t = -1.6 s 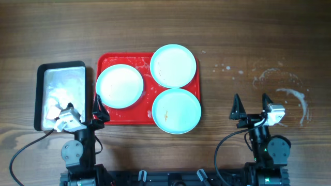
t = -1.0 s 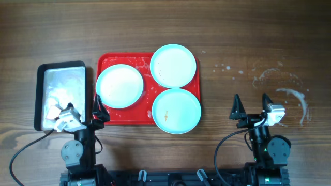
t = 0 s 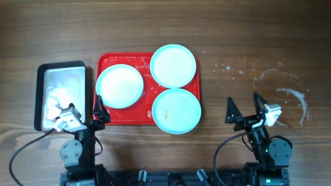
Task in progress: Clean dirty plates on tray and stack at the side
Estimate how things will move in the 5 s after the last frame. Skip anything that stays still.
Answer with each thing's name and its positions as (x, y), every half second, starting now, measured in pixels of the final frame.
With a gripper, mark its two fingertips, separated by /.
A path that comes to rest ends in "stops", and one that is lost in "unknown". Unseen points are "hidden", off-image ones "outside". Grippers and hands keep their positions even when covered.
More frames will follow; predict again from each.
pink sponge: (61, 115) (61, 115) (61, 115) (61, 115) (61, 115) (61, 115) (61, 115) (61, 115) (62, 116) (65, 113) (78, 102)
robot's left gripper: (73, 104)/(97, 97) (57, 94)/(85, 84) (55, 82)/(84, 68) (62, 84)/(89, 70) (39, 98)/(62, 76) (40, 97)/(61, 76) (59, 109)/(71, 95) (50, 121)/(61, 99) (57, 122)/(62, 107) (62, 118)/(63, 114) (65, 112)/(65, 112)
robot's right gripper: (229, 97)/(254, 93) (232, 85)/(259, 79) (178, 60)/(200, 50) (136, 65)/(155, 61) (134, 84)/(148, 83) (137, 85)/(143, 84) (142, 84)/(142, 84) stops

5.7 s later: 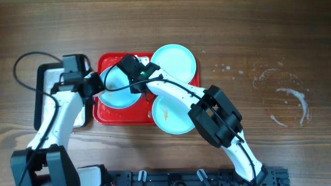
light blue plate: (119, 86) (119, 86) (119, 86) (118, 85) (117, 86) (117, 88) (116, 90) (116, 90) (115, 91) (112, 91) (115, 88)
pink sponge: (96, 88) (104, 88) (109, 87) (110, 86) (111, 86) (114, 90) (117, 93) (119, 87) (120, 86) (114, 98) (115, 98)
robot's left gripper: (94, 84)/(94, 84) (108, 87)/(108, 87) (109, 86)/(109, 86) (108, 85)/(108, 85) (112, 85)/(112, 85) (118, 86)/(118, 86) (121, 94)/(121, 94) (121, 85)/(121, 85) (121, 89)/(122, 89) (116, 98)/(116, 98) (103, 92)/(103, 92)
robot's right gripper: (142, 85)/(143, 84) (142, 84)/(142, 84) (140, 84)/(140, 84) (138, 86)/(139, 86) (138, 87)/(139, 87) (138, 88)/(138, 88) (137, 90)/(138, 90) (137, 90)/(137, 90) (136, 92)/(137, 92) (135, 92)/(135, 92) (139, 86)/(139, 86)

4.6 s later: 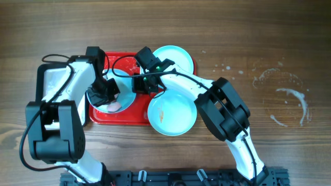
light blue plate: (112, 91) (115, 87) (119, 84) (122, 80) (121, 80) (121, 80) (121, 79) (121, 81) stops
pink sponge: (112, 101) (115, 98) (118, 94) (119, 89) (125, 81) (123, 87) (122, 79) (124, 89) (117, 77) (127, 73) (123, 84)
robot's left gripper: (113, 103)/(113, 103) (104, 91)/(104, 91) (128, 83)/(128, 83) (117, 90)/(117, 90) (123, 72)/(123, 72) (122, 93)/(122, 93) (118, 76)/(118, 76) (129, 92)/(129, 92) (109, 78)/(109, 78) (128, 76)/(128, 76) (121, 89)/(121, 89)
robot's right gripper: (135, 91)/(135, 91) (139, 86)/(140, 86) (143, 83)/(143, 83) stops

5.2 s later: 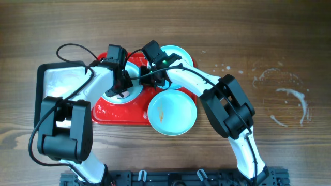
light blue plate: (121, 83) (121, 84) (121, 83) (120, 85) (124, 84) (133, 64) (139, 55) (142, 59) (142, 59) (139, 63) (135, 69)
pink sponge: (122, 89) (120, 92) (128, 80) (117, 92) (117, 87) (98, 77) (96, 77) (97, 80) (100, 79) (104, 78) (104, 77)
robot's left gripper: (121, 89)/(121, 89) (122, 94)/(122, 94) (126, 77)/(126, 77) (115, 94)/(115, 94) (122, 85)/(122, 85) (95, 77)/(95, 77) (97, 80)/(97, 80) (97, 80)/(98, 80) (98, 80)/(98, 80) (105, 78)/(105, 78) (105, 77)/(105, 77)
robot's right gripper: (142, 83)/(142, 83) (142, 83)/(142, 83) (142, 83)/(142, 83) (141, 84)/(141, 84) (145, 84)/(145, 84) (161, 54)/(161, 54) (163, 65)/(163, 65) (160, 66)/(160, 66) (160, 66)/(160, 66) (157, 67)/(157, 67) (153, 72)/(153, 72)

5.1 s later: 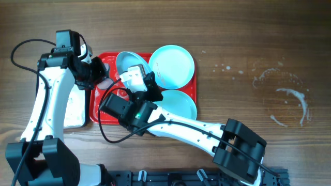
light blue plate: (134, 71) (133, 72) (133, 74) (137, 73) (148, 66) (160, 58) (232, 54) (278, 75) (279, 82) stops
robot's right gripper: (152, 73)/(152, 73) (152, 73)/(152, 73) (152, 73)/(152, 73) (154, 73)/(154, 73) (161, 68)/(162, 68) (186, 55)/(186, 55) (264, 57)/(264, 57) (292, 99)/(292, 99) (284, 75)/(292, 90) (199, 77)/(214, 81) (191, 58)/(198, 60)

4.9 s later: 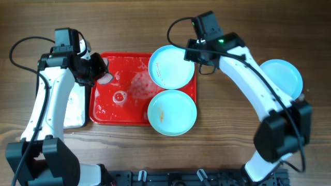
light blue plate with faint streak: (171, 67) (168, 68) (156, 70) (137, 77) (136, 78) (135, 77) (132, 75) (129, 74) (129, 74) (122, 83) (120, 86)
light blue plate with orange stain: (172, 113) (172, 113) (172, 113) (172, 113) (172, 113) (172, 109) (172, 97) (172, 92) (171, 96) stops
pink sponge: (104, 72) (104, 72) (104, 72) (104, 72) (104, 72) (104, 72) (104, 72) (103, 73) (97, 77) stops
robot's left gripper: (104, 71)/(104, 71) (104, 71)/(104, 71) (104, 71)/(104, 71) (104, 71)/(104, 71) (104, 72)/(105, 72) (105, 72)/(105, 72) (104, 72)/(105, 72) (104, 72)/(104, 72) (95, 76)/(95, 76) stops
robot's right gripper: (188, 53)/(200, 56) (190, 63)/(194, 64) (176, 69)/(179, 69) (153, 89)/(166, 87) (170, 96)/(170, 96) (169, 95)/(169, 95) (175, 69)/(176, 70) (149, 59)/(163, 58) (144, 68)/(153, 67) (141, 79)/(141, 79) (142, 82)/(142, 82)

